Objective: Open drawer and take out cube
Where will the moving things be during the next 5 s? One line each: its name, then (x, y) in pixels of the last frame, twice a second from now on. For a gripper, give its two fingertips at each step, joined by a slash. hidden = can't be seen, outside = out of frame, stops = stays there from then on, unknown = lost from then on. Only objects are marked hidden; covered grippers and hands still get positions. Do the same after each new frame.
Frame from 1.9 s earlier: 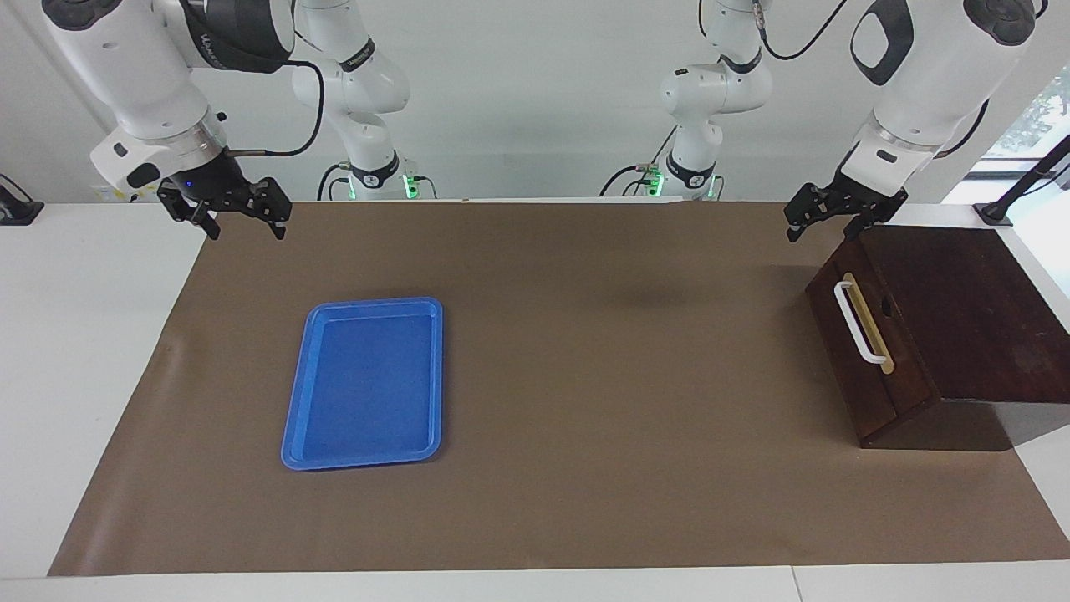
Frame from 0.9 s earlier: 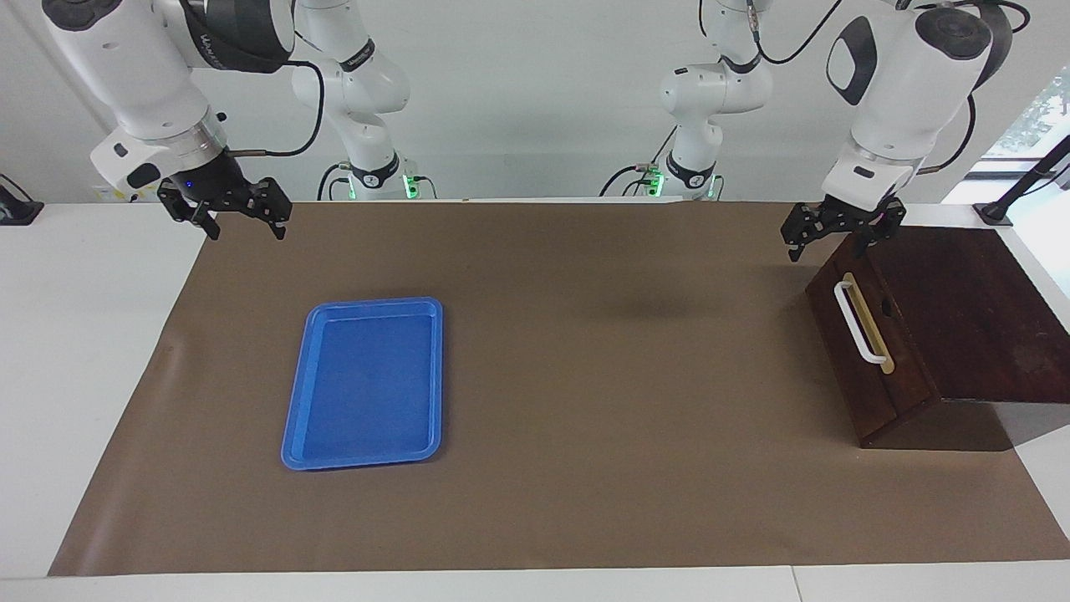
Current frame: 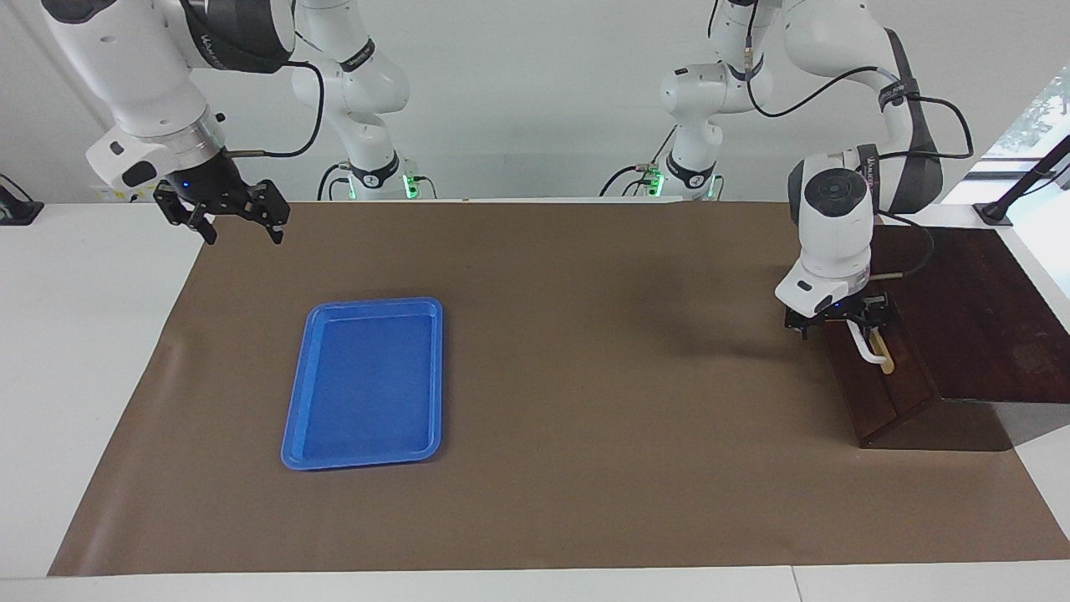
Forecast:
wooden drawer with white handle: (938, 331) (938, 331) (879, 331) (855, 331) stops
robot's left gripper: (808, 337)/(865, 336) (804, 340)/(859, 339) (742, 344)/(794, 341) (719, 340)/(769, 337) (722, 335)/(774, 329) (798, 308)/(847, 288) (843, 307)/(842, 263) (875, 306)/(847, 267) (862, 307)/(829, 271) (845, 313)/(814, 276) (841, 311)/(814, 279)
robot's right gripper: (215, 239)/(276, 239) (213, 240)/(275, 240) (211, 240)/(272, 240) (212, 240)/(273, 241) (214, 241)/(274, 242) (214, 241)/(275, 242) (216, 241)/(276, 242) (228, 238)/(285, 243) (264, 234)/(313, 245) (297, 231)/(337, 250) (350, 237)/(376, 265)

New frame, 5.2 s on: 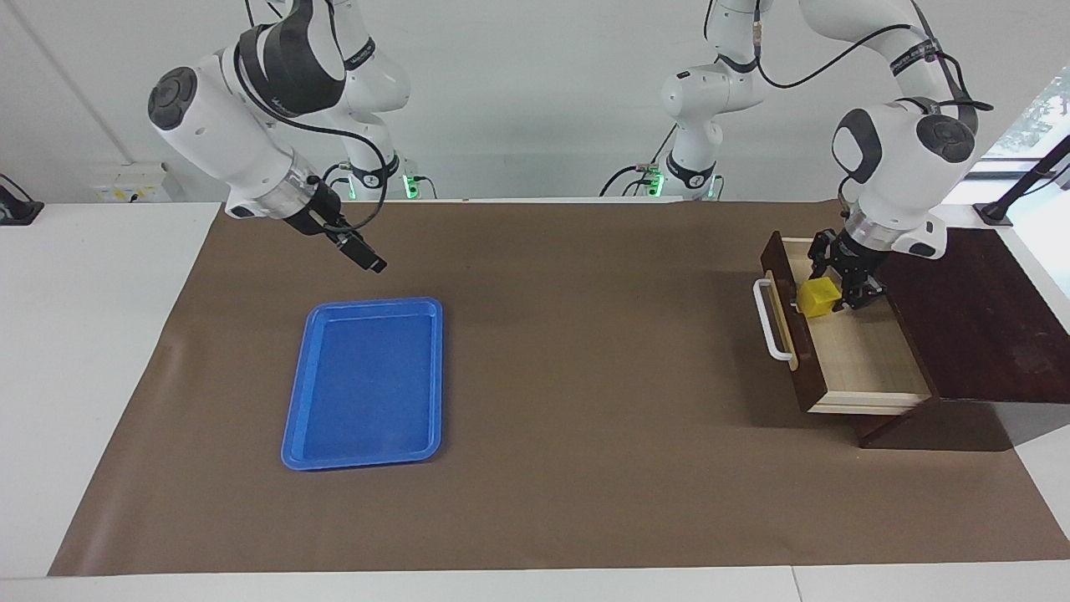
yellow cube: (819, 296) (813, 282) (728, 279) (621, 271) (570, 266) (565, 266) (565, 266) (565, 266) (562, 267) (558, 270) (493, 304)
robot's left gripper: (835, 308)/(815, 286) (847, 291)/(827, 267) (740, 291)/(724, 266) (605, 279)/(595, 256) (581, 278)/(572, 256) (576, 278)/(567, 256) (577, 279)/(568, 257) (575, 278)/(566, 256) (575, 278)/(566, 256) (645, 306)/(626, 266) (754, 343)/(737, 301)
robot's right gripper: (375, 243)/(397, 272) (429, 259)/(443, 295) (487, 264)/(498, 301) (514, 256)/(526, 295) (533, 260)/(545, 299) (547, 251)/(562, 289) (550, 250)/(564, 288) (557, 261)/(566, 287) (558, 264)/(566, 286) (556, 266)/(564, 288) (469, 317)/(468, 342)

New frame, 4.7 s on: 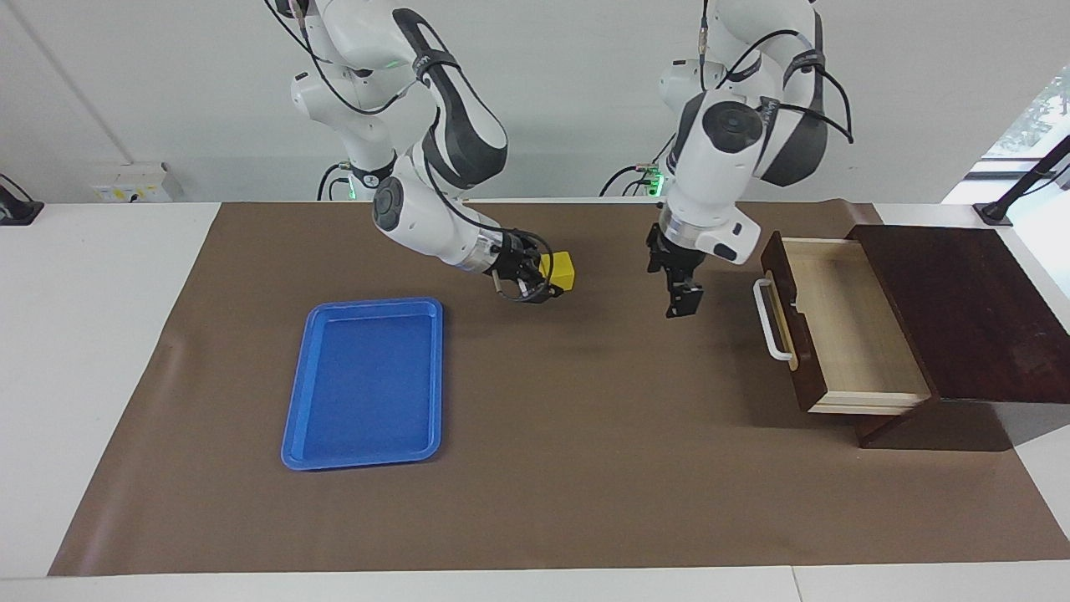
yellow cube: (557, 271) (445, 329) (393, 366) (394, 383) (401, 391) stops
wooden drawer with white handle: (854, 331) (857, 331) (879, 331) (920, 331) (938, 331) stops
robot's left gripper: (697, 323)/(680, 281) (780, 347)/(765, 305) (809, 346)/(797, 305) (874, 338)/(865, 298) (863, 332)/(861, 291) (817, 282)/(841, 248) (781, 253)/(829, 241) (775, 242)/(827, 236) stops
robot's right gripper: (536, 280)/(542, 304) (421, 338)/(416, 363) (396, 372)/(391, 398) (398, 385)/(393, 411) (411, 387)/(407, 412) (411, 386)/(408, 411) (408, 375)/(402, 418) (392, 341)/(392, 384) (338, 285)/(364, 314) (248, 259)/(306, 260) (223, 235)/(284, 230)

